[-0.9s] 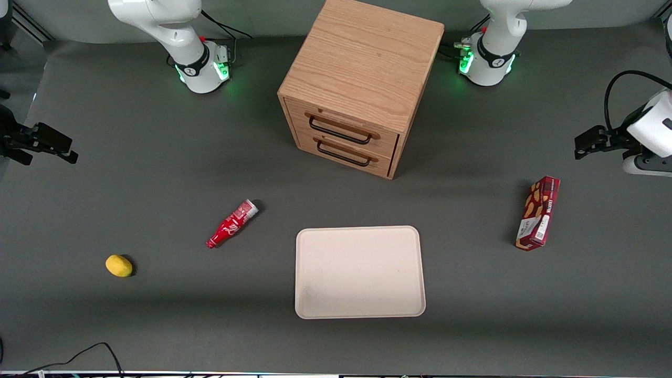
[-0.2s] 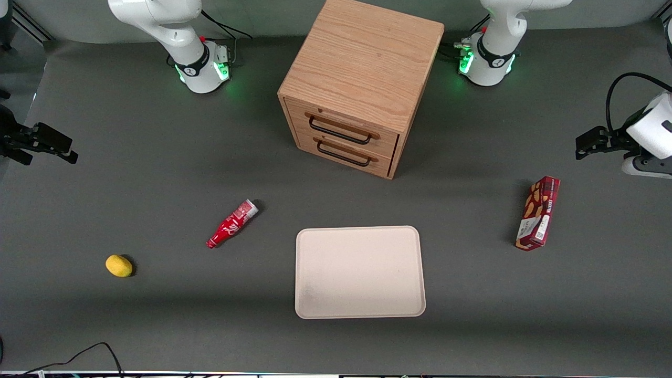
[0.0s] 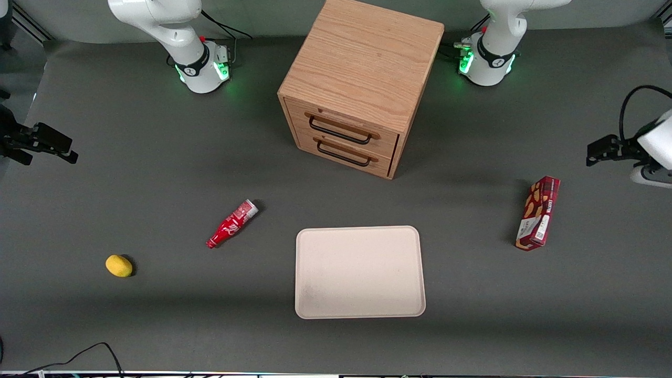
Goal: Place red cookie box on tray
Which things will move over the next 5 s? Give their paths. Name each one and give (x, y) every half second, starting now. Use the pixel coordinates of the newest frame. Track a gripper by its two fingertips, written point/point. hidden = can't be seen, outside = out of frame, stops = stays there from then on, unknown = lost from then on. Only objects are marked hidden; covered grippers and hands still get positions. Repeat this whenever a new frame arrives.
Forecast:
red cookie box: (538, 213) (538, 213) (538, 213) (538, 213) (538, 213) (537, 213) (537, 213) (557, 205) (588, 194) (590, 189) (481, 215)
gripper: (589, 164)/(633, 171) (569, 199)/(606, 208) (539, 207)/(571, 218) (524, 211)/(553, 222) (523, 212)/(551, 222) (531, 216)/(540, 219) (534, 217)/(536, 219) (548, 216)/(551, 217) (587, 195)/(591, 197) (588, 195)/(591, 197) (476, 224)/(480, 225)

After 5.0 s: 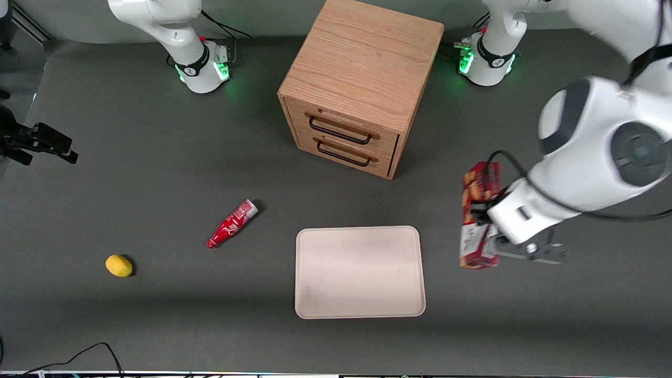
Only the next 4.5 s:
red cookie box: (481, 215) (421, 256) (414, 267) (413, 272) stops
gripper: (476, 224)/(480, 225) (419, 262)/(423, 262) (410, 273)/(413, 273) (411, 279)/(414, 279) (398, 278)/(420, 279) (395, 277)/(426, 279) (401, 270)/(433, 271) (438, 237)/(478, 237) (518, 190)/(562, 192) (572, 154)/(616, 152)

